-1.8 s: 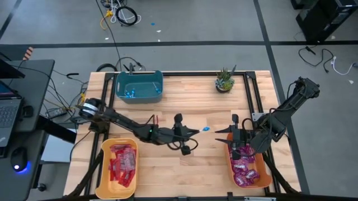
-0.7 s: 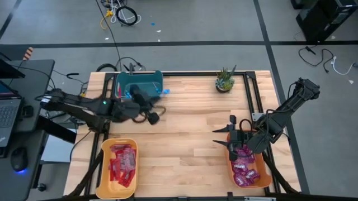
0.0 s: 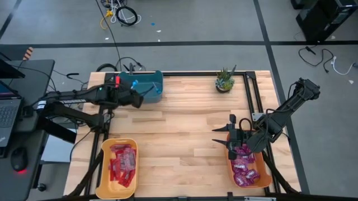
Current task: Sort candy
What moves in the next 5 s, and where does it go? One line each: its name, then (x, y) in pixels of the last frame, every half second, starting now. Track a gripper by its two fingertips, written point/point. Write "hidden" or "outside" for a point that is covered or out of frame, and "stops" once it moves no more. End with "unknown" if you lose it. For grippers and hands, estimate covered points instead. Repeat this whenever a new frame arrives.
blue lollipop: (134, 84) hidden hidden hidden hidden hidden hidden (129, 95) stops
robot's left gripper: (131, 89)/(131, 89) (123, 89)/(123, 89) (120, 89)/(120, 89) (122, 87)/(122, 87) (124, 86)/(124, 86) (125, 88)/(125, 88) (126, 89)/(127, 89) (125, 88)/(127, 88) (126, 85)/(128, 86) (142, 83)/(144, 85) (150, 120)/(151, 122)

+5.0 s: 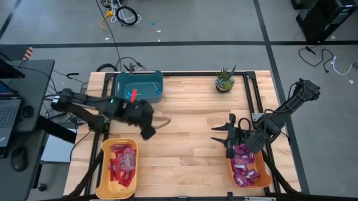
yellow bin of red candies: (118, 169) (118, 169) (118, 169) (118, 169) (118, 169) (118, 169) (118, 167) (119, 162) (121, 156) (122, 152) (123, 151)
robot's left gripper: (150, 120)/(151, 122) (145, 152)/(146, 155) (134, 165)/(135, 168) (126, 155)/(126, 156) (123, 150)/(123, 150) (122, 144)/(122, 144) (123, 141)/(123, 141) (123, 135)/(123, 135) (127, 129)/(127, 129) (131, 122)/(131, 122) (133, 116)/(133, 116)

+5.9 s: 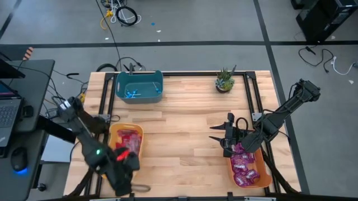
yellow bin of red candies: (124, 150) (124, 149) (124, 147) (124, 145) (124, 142) (125, 139) stops
robot's left gripper: (131, 176)/(131, 176) (124, 195)/(124, 195) (121, 182)/(121, 182) (124, 174)/(124, 174) (123, 165)/(123, 165) (129, 171)/(129, 171) (148, 152)/(148, 152) (153, 140)/(153, 140) (157, 127)/(157, 127) (158, 102)/(158, 102) (155, 85)/(155, 85)
robot's right gripper: (209, 137)/(210, 129) (209, 137)/(210, 129) (209, 137)/(210, 129) (209, 137)/(210, 129) (209, 137)/(210, 129) (206, 131)/(207, 124) (193, 117)/(194, 115) (183, 99)/(183, 99) (177, 90)/(177, 90) (178, 77)/(178, 77) (197, 70)/(197, 70)

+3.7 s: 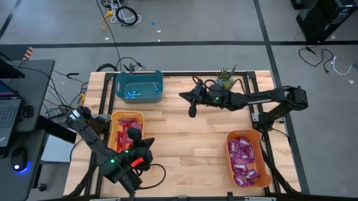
blue lollipop: (131, 95) (131, 95) (131, 95) (131, 95) (131, 95) (131, 95) (131, 95) (131, 95) (132, 95) (137, 99) (141, 105)
teal plastic bin: (139, 87) (139, 87) (139, 87) (139, 87) (139, 87) (139, 87) (139, 87) (139, 87) (141, 89) (146, 93) (151, 97)
robot's left gripper: (154, 138)/(154, 138) (159, 116)/(159, 116) (156, 93)/(156, 93) (159, 84)/(159, 84) (161, 84)/(161, 84) (159, 87)/(159, 87) (159, 85)/(159, 85) (158, 89)/(158, 89) (161, 96)/(161, 96) (164, 105)/(164, 105) (165, 113)/(165, 113)
robot's right gripper: (179, 95)/(179, 95) (174, 86)/(174, 86) (186, 72)/(186, 72) (200, 71)/(200, 71) (200, 88)/(200, 88) (200, 103)/(200, 103) (201, 111)/(201, 110) stops

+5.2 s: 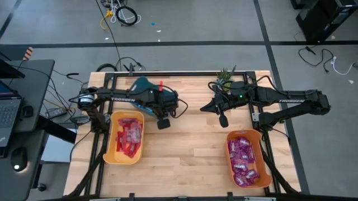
blue lollipop: (143, 107) (146, 111) (148, 113) hidden hidden hidden (158, 123) stops
teal plastic bin: (153, 99) (156, 101) (158, 104) (161, 108) (164, 112) (166, 118) (167, 124) (168, 128) stops
robot's left gripper: (165, 115)/(165, 115) (170, 118)/(170, 118) (173, 119)/(173, 119) (175, 127)/(175, 127) (176, 134)/(176, 134) (174, 145)/(174, 145) (167, 152)/(167, 152) (168, 155)/(168, 155) (166, 152)/(166, 152) (155, 136)/(155, 136) (154, 132)/(154, 132)
robot's right gripper: (200, 111)/(200, 111) (200, 111)/(200, 111) (201, 111)/(201, 111) (201, 111)/(201, 111) (201, 111)/(201, 111) (201, 111)/(201, 111) (201, 111)/(201, 111) (197, 111)/(197, 111) (194, 114)/(194, 114) (194, 136)/(194, 136) (191, 154)/(191, 154)

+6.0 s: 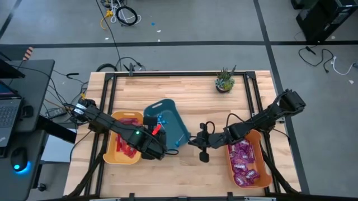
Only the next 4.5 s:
robot's left gripper: (155, 135)/(155, 135) (152, 134)/(152, 134) (153, 134)/(153, 134) (155, 134)/(155, 134) (159, 136)/(159, 136) (166, 140)/(166, 140) (169, 149)/(169, 149) (174, 153)/(174, 153) (170, 150)/(170, 150) (159, 147)/(159, 147)
robot's right gripper: (188, 143)/(188, 143) (189, 143)/(189, 143) (186, 143)/(186, 143) (186, 140)/(186, 140) (188, 132)/(188, 132) (191, 130)/(191, 130) (195, 135)/(195, 135) (197, 146)/(197, 146) (192, 148)/(192, 148) (190, 141)/(190, 141)

